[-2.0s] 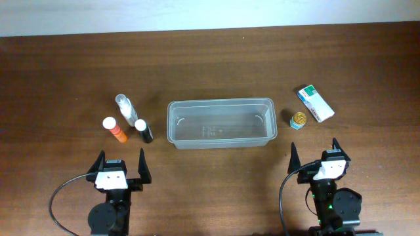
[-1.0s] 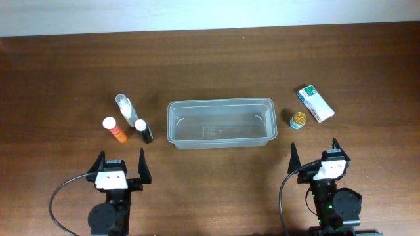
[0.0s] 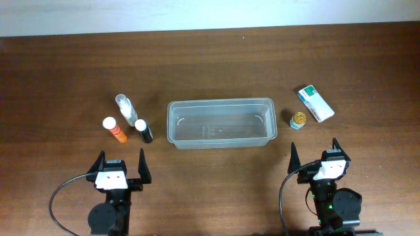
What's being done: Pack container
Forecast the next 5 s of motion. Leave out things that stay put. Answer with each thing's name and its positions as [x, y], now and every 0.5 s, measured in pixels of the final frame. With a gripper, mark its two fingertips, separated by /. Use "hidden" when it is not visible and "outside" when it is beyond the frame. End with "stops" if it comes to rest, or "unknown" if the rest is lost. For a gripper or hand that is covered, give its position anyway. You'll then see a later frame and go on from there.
robot's left gripper: [105, 151]/[141, 149] [105, 151]/[141, 149] [97, 141]/[138, 144] [73, 88]/[121, 97] [88, 91]/[130, 95] [83, 114]/[119, 105] [87, 125]/[120, 114] [95, 123]/[119, 115] [99, 120]/[120, 113] [106, 118]/[123, 114] [106, 123]/[122, 119]

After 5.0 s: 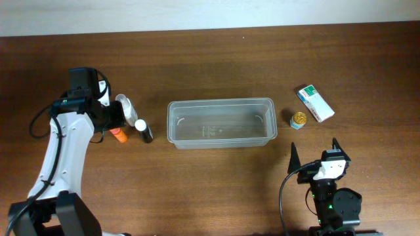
orange tube with white cap: [115, 130] [115, 130] [117, 136] [109, 124] [115, 104] [183, 96] hidden [188, 107] [187, 108] [186, 110] [185, 111]
robot's left gripper: [106, 123]/[122, 119] [107, 125]/[120, 122] [109, 125]/[117, 123] [105, 128]/[114, 126] [104, 97]/[115, 96] [175, 86]/[185, 88] [183, 87]/[192, 88] [183, 96]/[191, 96] [182, 98]/[190, 99] [182, 101]/[190, 102] [178, 103]/[194, 103]

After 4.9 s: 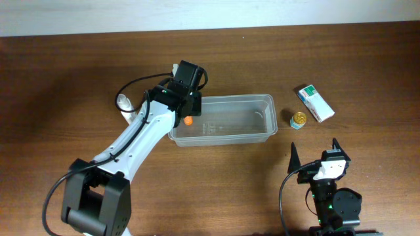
robot's left gripper: [179, 103]/[193, 103] [175, 97]/[195, 99] [134, 109]/[170, 110] [129, 124]/[157, 119] [134, 132]/[159, 125] [131, 129]/[153, 122] [134, 130]/[153, 124] [130, 129]/[149, 123] [133, 127]/[145, 124] [135, 126]/[143, 124] [131, 119]/[140, 117]

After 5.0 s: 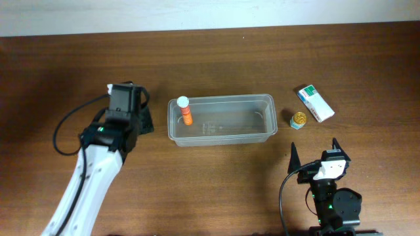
dark bottle with white cap: hidden [153, 113] [181, 107] hidden [202, 121] [198, 126] [196, 128] [186, 121] [185, 124] [185, 129] [184, 132]
robot's left gripper: [131, 119]/[140, 116] [137, 113]/[146, 112] [165, 100]/[175, 100] [203, 97]/[213, 98] [201, 106]/[210, 107] [195, 112]/[203, 113] [193, 114]/[202, 116] [180, 106]/[189, 106] [179, 113]/[188, 114] [180, 124]/[188, 124] [178, 126]/[187, 126]

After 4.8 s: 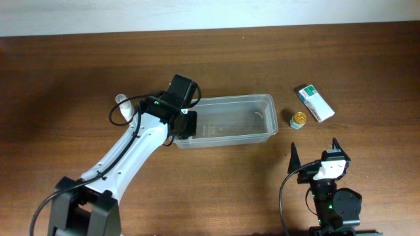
white spray bottle with clear cap: [127, 110] [127, 110] [127, 110] [127, 110] [127, 110] [127, 110] [127, 110] [129, 108] [142, 97] [154, 86] [162, 79]
robot's left gripper: [179, 126]/[187, 126] [176, 125]/[189, 126] [175, 119]/[190, 119] [137, 100]/[164, 98] [101, 101]/[129, 94] [112, 99]/[138, 96] [116, 101]/[139, 98] [122, 101]/[133, 100] [122, 101]/[131, 100] [121, 71]/[132, 71] [183, 79]/[193, 82]

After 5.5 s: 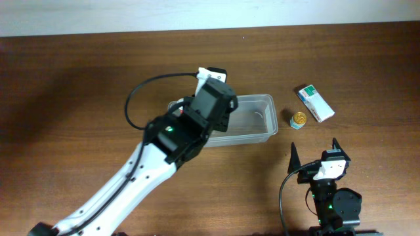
robot's left gripper: [208, 99]/[218, 101] [207, 111]/[217, 113] [202, 111]/[211, 112] [199, 109]/[208, 110] [200, 112]/[209, 112] [199, 113]/[208, 113] [199, 112]/[208, 113] [197, 111]/[209, 112] [194, 100]/[208, 101] [108, 95]/[143, 84] [95, 98]/[130, 85]

